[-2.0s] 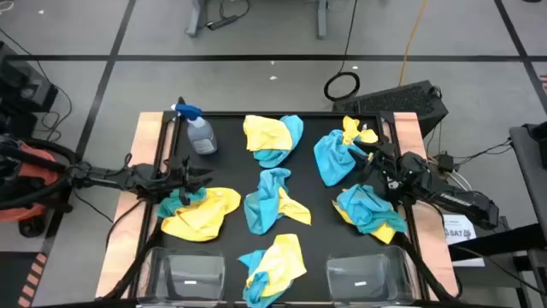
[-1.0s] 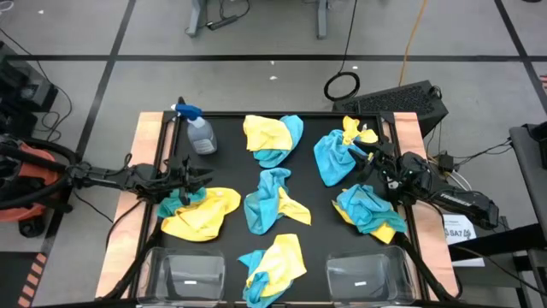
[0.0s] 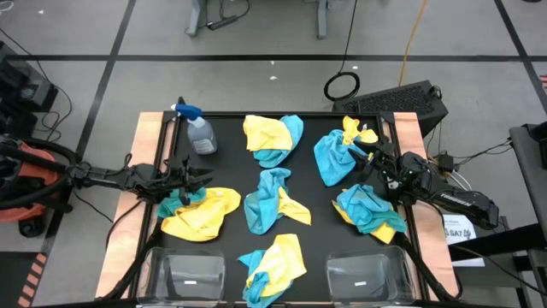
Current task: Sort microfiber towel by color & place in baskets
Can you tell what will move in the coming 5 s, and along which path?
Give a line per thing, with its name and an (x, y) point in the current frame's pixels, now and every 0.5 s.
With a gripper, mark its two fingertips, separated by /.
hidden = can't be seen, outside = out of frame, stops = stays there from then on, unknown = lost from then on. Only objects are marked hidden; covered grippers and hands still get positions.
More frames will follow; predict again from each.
robot's left gripper: (213, 171)/(213, 179) (213, 171)/(213, 179) (213, 171)/(213, 179) (213, 171)/(213, 179) (213, 171)/(213, 179) (213, 169)/(213, 177) (201, 153)/(202, 164) (206, 147)/(209, 158) (230, 160)/(231, 172) (259, 171)/(259, 183) (281, 190)/(280, 202)

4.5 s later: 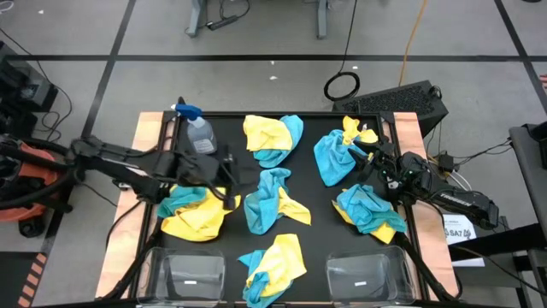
yellow microfiber towel: (289, 206) (289, 206) (289, 206) (289, 206) (293, 208) (298, 192) (269, 188) (240, 202) (208, 241) (200, 252) (197, 255)
robot's left gripper: (259, 171)/(259, 183) (281, 190)/(280, 202) (288, 201)/(286, 211) (289, 196)/(288, 206) (292, 202)/(292, 202) (294, 177)/(294, 177) (273, 155)/(273, 155) (228, 201)/(227, 201) (191, 243)/(191, 243) (184, 256)/(184, 256) (196, 259)/(195, 261)

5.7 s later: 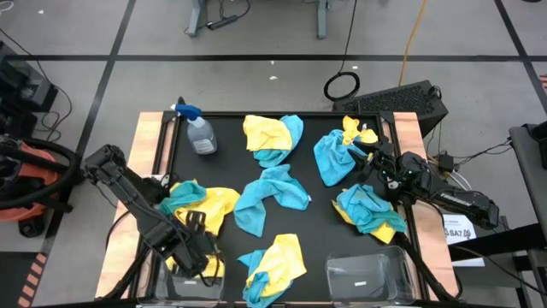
yellow microfiber towel: (194, 258) (193, 258) (193, 257) (195, 256) (199, 268) (200, 277) stops
robot's left gripper: (202, 237)/(198, 254) (195, 232)/(192, 251) (192, 245)/(192, 245) (198, 251)/(198, 251) (188, 279)/(188, 279) (182, 291)/(182, 291) (188, 289)/(188, 289) (202, 278)/(201, 279) (210, 273)/(210, 274) (209, 264)/(207, 274) (224, 220)/(224, 235)

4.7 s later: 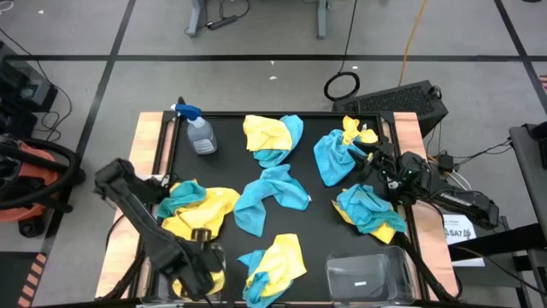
blue microfiber towel: (269, 197) (269, 197) (269, 197) (269, 197) (272, 199) (274, 202) (282, 199) (289, 196) (303, 188) (318, 180) (324, 184)
robot's left gripper: (209, 255)/(206, 270) (237, 209)/(237, 224) (257, 185)/(257, 203) (261, 179)/(263, 196) (264, 188)/(264, 199) (274, 197)/(274, 197) (283, 190)/(283, 191) (288, 183)/(288, 183) (299, 172)/(299, 173) (311, 163)/(311, 164) (320, 166)/(320, 167)
robot's right gripper: (347, 150)/(352, 143) (347, 150)/(352, 143) (347, 150)/(352, 143) (347, 150)/(352, 143) (347, 150)/(352, 143) (347, 150)/(352, 143) (351, 144)/(355, 138) (354, 157)/(354, 146) (353, 164)/(350, 145) (333, 166)/(331, 146) (320, 174)/(319, 152)

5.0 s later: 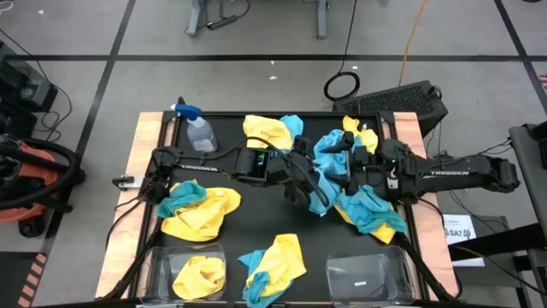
blue microfiber towel: (324, 184) (312, 188) (324, 187) (337, 196) (354, 229) (370, 248) (369, 264) (365, 275) (362, 280) stops
robot's left gripper: (320, 166)/(320, 167) (329, 175)/(329, 176) (328, 183)/(327, 187) (318, 184)/(312, 203) (310, 187)/(305, 207) (307, 187)/(302, 206) (306, 183)/(303, 203) (306, 182)/(303, 202) (306, 177)/(303, 197) stops
robot's right gripper: (320, 174)/(319, 152) (307, 183)/(305, 160) (313, 180)/(312, 179) (331, 193)/(331, 193) (361, 224)/(361, 224) (377, 244)/(377, 244) (375, 263)/(375, 263) (371, 276)/(371, 276) (362, 280)/(362, 280) (358, 281)/(356, 280) (364, 286)/(353, 279)

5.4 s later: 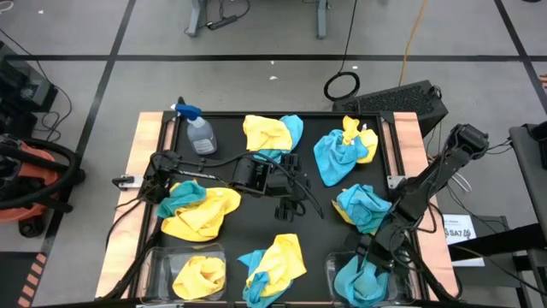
robot's left gripper: (306, 177)/(303, 197) (318, 196)/(313, 216) (344, 239)/(336, 259) (350, 256)/(344, 277) (346, 252)/(343, 274) (344, 248)/(341, 270) (341, 246)/(338, 267) (333, 242)/(331, 262) (320, 213)/(320, 232) (312, 178)/(314, 195) (313, 147)/(318, 163)
robot's right gripper: (370, 282)/(358, 275) (372, 283)/(361, 276) (373, 280)/(363, 274) (385, 284)/(373, 278) (387, 284)/(380, 281) (370, 281)/(369, 281) (370, 284)/(370, 284) (378, 267)/(371, 263) (372, 238)/(363, 229) (368, 234)/(361, 224) (364, 229)/(357, 219)

